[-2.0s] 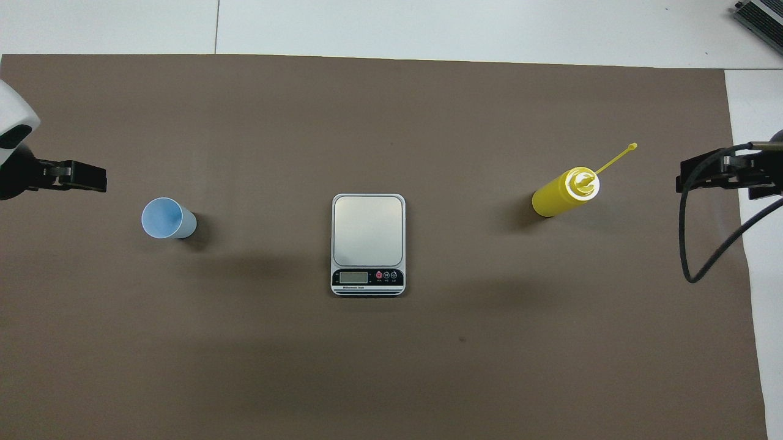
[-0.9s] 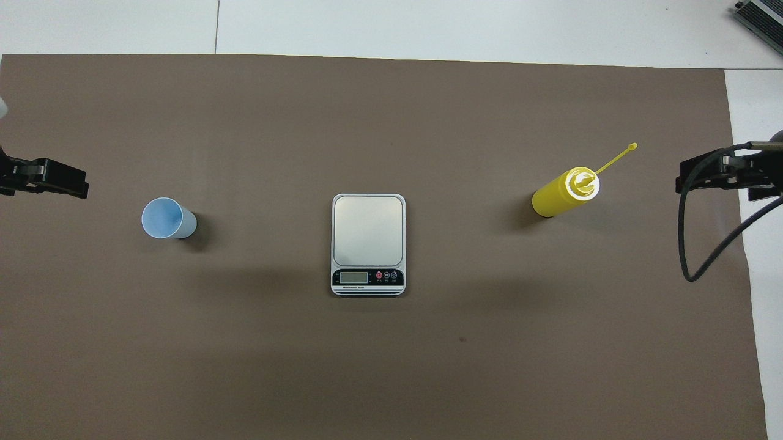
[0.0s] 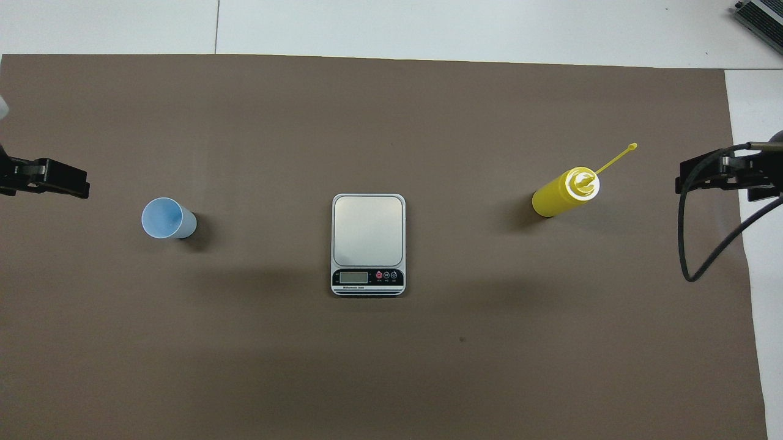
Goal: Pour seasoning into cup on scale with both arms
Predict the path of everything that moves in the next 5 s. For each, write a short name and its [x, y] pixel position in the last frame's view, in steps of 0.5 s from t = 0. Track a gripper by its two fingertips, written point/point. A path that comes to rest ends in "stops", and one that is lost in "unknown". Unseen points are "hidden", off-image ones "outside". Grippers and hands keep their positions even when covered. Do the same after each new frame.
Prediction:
robot's left gripper: [78, 189]/[9, 187] [83, 190]/[15, 188] [85, 191]/[17, 189] [87, 193]/[20, 191] [113, 202]/[55, 200] [124, 214]/[73, 215] [140, 223]/[92, 225] [151, 217]/[105, 220] [161, 218]/[117, 221] [159, 219]/[131, 222] [167, 221]/[162, 221]

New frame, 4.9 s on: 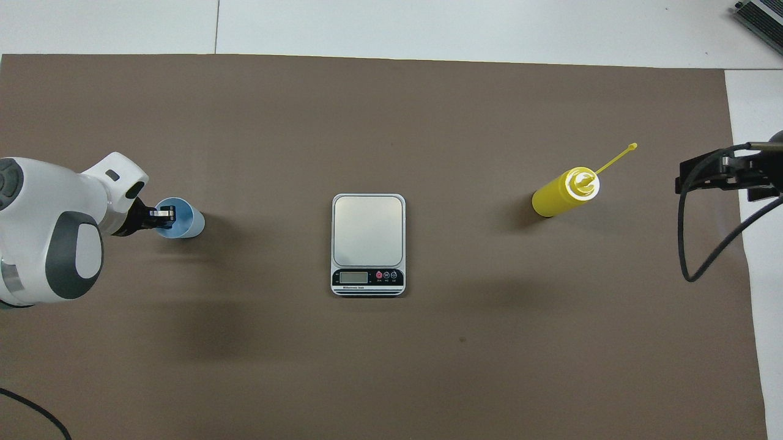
light blue cup: [179, 218] [180, 218] [203, 202] [245, 193] [300, 202] [332, 204] [354, 212] [359, 214] stops
robot's left gripper: [166, 221]/[161, 221] [165, 221]/[164, 221] [179, 203]/[178, 203] [230, 201]/[228, 202] [286, 213]/[285, 214] [320, 211]/[319, 212] [341, 221]/[340, 222] [348, 225]/[347, 226] [353, 223]/[341, 231] [345, 212]/[330, 223] [313, 193]/[295, 204]
robot's right gripper: [751, 192]/[682, 185] [751, 192]/[682, 185] [751, 192]/[682, 185] [751, 192]/[682, 185] [751, 192]/[682, 185] [751, 192]/[682, 185] [752, 192]/[683, 185] [752, 192]/[683, 185] [751, 193]/[683, 186] [744, 188]/[682, 192] [725, 187]/[681, 207]

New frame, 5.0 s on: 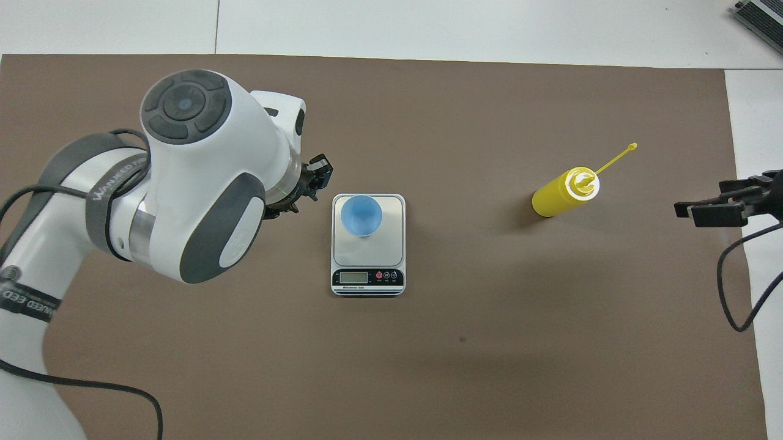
yellow squeeze bottle: [565, 192] [565, 192] [565, 192] [565, 192] [565, 192] [566, 190] [566, 182] [557, 165] [539, 154] [510, 151] [481, 158]
robot's left gripper: [311, 193]/[293, 204] [221, 179]/[201, 186] [135, 171]/[110, 172] [108, 183]/[79, 182] [117, 189]/[63, 187] [113, 182]/[48, 180] [95, 170]/[29, 171] [87, 169]/[19, 171] [91, 170]/[23, 172] stops
robot's right gripper: [723, 187]/[680, 207] [676, 189]/[651, 220] [633, 182]/[612, 214] [592, 181]/[574, 214] [574, 174]/[554, 205] [563, 175]/[545, 202] [561, 172]/[548, 188] [545, 156]/[531, 174] [537, 146]/[523, 166] [514, 141]/[498, 164] [492, 146]/[481, 171]

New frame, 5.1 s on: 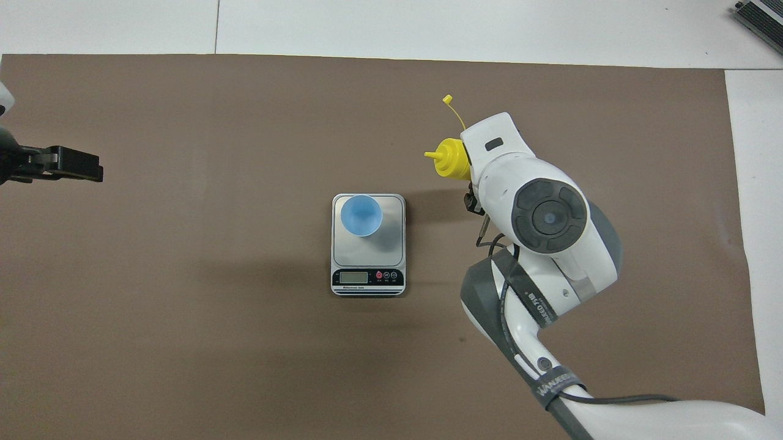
yellow squeeze bottle: [476, 159] [463, 166] [454, 163] [443, 168] [433, 177] [431, 178] [438, 174] [476, 159] [520, 141] [589, 125] [619, 138]
robot's right gripper: [486, 147]/[476, 173] [464, 149]/[460, 173] [452, 146]/[453, 170] [439, 151]/[445, 173] [428, 158]/[436, 177] [427, 160]/[435, 179] [435, 155]/[440, 176] [493, 135]/[484, 158] [541, 129]/[521, 150] [597, 117]/[574, 134] [616, 129]/[597, 145]

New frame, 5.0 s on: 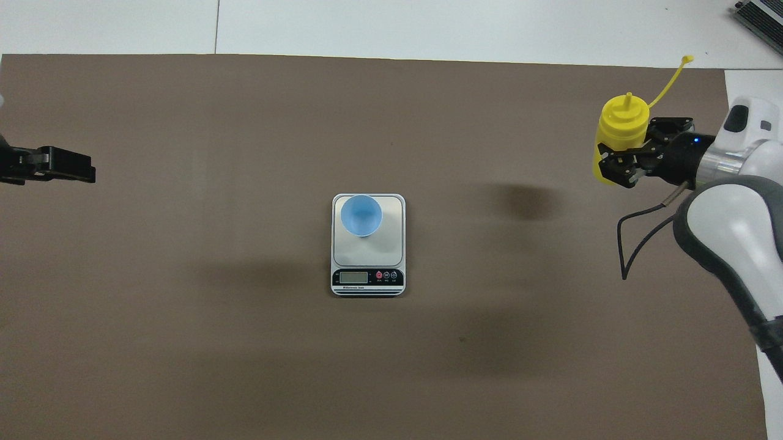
yellow squeeze bottle: [620, 138] [614, 164] [581, 181] [569, 189] stops
robot's right gripper: [617, 131]/[598, 146] [610, 156]/[593, 169] [577, 174]/[560, 185] [575, 173]/[546, 191] [596, 167]/[557, 188] [609, 176]/[564, 195] [619, 161]/[572, 181] [626, 135]/[577, 162] [630, 122]/[582, 155] [658, 101]/[616, 146] [679, 86]/[638, 135]

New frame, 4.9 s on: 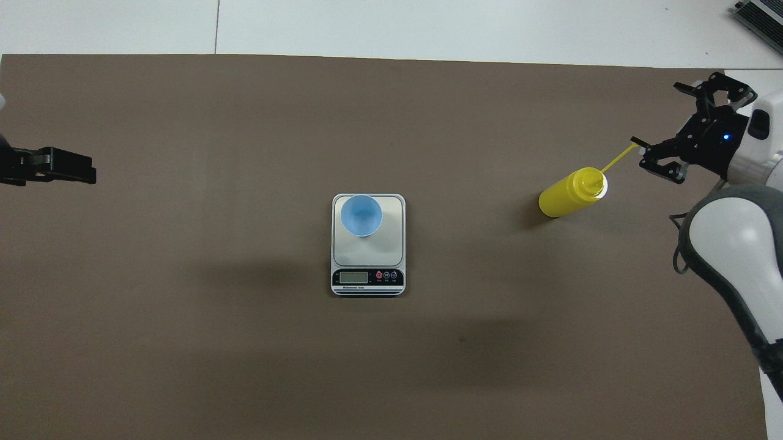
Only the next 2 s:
robot's right gripper: [678, 86]/[638, 136] [695, 99]/[641, 133] [714, 127]/[653, 139] [715, 151]/[652, 149] [720, 184]/[655, 181]

